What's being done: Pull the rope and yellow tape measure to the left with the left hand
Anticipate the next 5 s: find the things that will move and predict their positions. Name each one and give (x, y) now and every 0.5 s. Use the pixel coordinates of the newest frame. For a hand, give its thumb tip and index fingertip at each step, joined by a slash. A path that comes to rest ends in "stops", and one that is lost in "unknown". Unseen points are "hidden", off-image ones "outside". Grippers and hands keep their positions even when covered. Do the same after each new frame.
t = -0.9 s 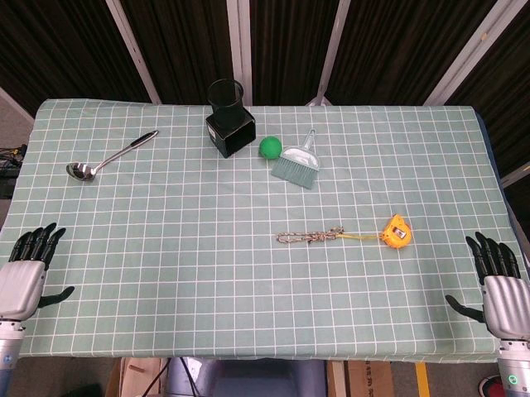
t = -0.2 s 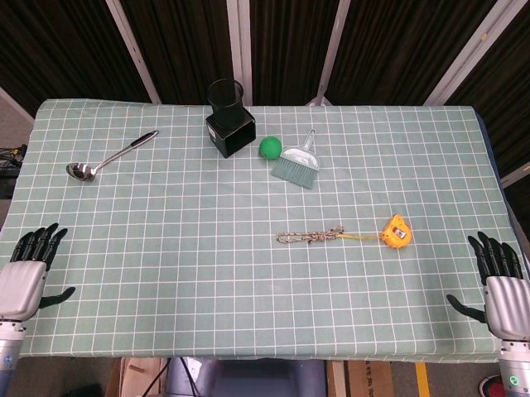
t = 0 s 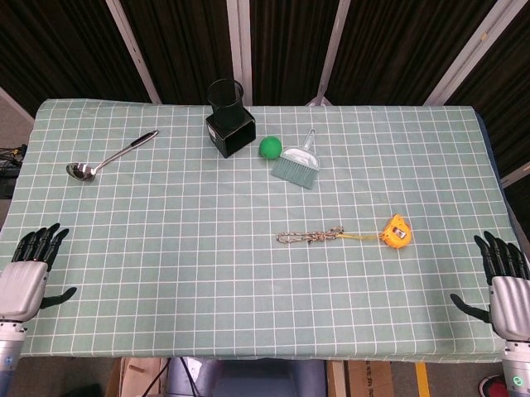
braided rope: (311, 236) (311, 236) (311, 236) (311, 236) (311, 236) (311, 236) (311, 236) (311, 236) (312, 236) (312, 235) (303, 227)
yellow tape measure: (395, 232) (395, 232) (395, 232) (395, 232) (395, 232) (395, 232) (395, 232) (395, 232) (395, 232) (394, 232) (384, 232)
left robot hand: (76, 289)/(68, 229) (89, 278)/(89, 220) (148, 243)/(164, 206) (208, 230)/(220, 207) (251, 228)/(261, 216) (267, 240)/(275, 231) (275, 244)/(281, 237) (279, 243)/(284, 237) (280, 243)/(284, 237) (278, 239)/(282, 235) (268, 228)/(272, 224)
right robot hand: (451, 294)/(475, 237) (451, 293)/(476, 235) (451, 292)/(479, 233) (451, 291)/(480, 234) (451, 291)/(481, 234) stops

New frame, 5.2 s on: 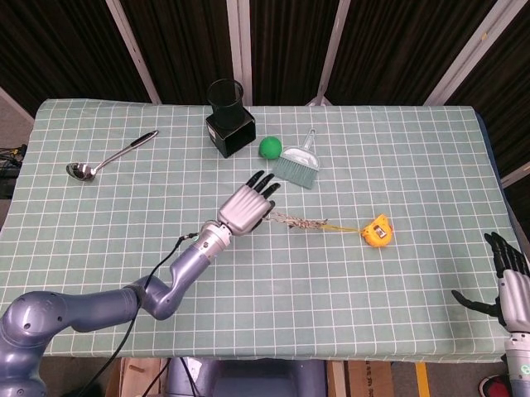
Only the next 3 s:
braided rope: (296, 222) (249, 213) (173, 217) (109, 220) (83, 223) (82, 232) (82, 232)
yellow tape measure: (376, 232) (327, 229) (257, 229) (199, 230) (175, 232) (162, 233) (162, 233)
left robot hand: (261, 221)/(265, 217) (214, 208)/(218, 203) (134, 213)/(136, 208) (67, 217)/(68, 211) (38, 222)/(39, 211) (28, 237)/(31, 201) (63, 264)/(50, 204)
right robot hand: (452, 291)/(485, 235) (452, 292)/(484, 235) (449, 292)/(480, 235) (448, 292)/(478, 235) (448, 292)/(478, 235) (447, 293)/(477, 236) (446, 294)/(472, 237)

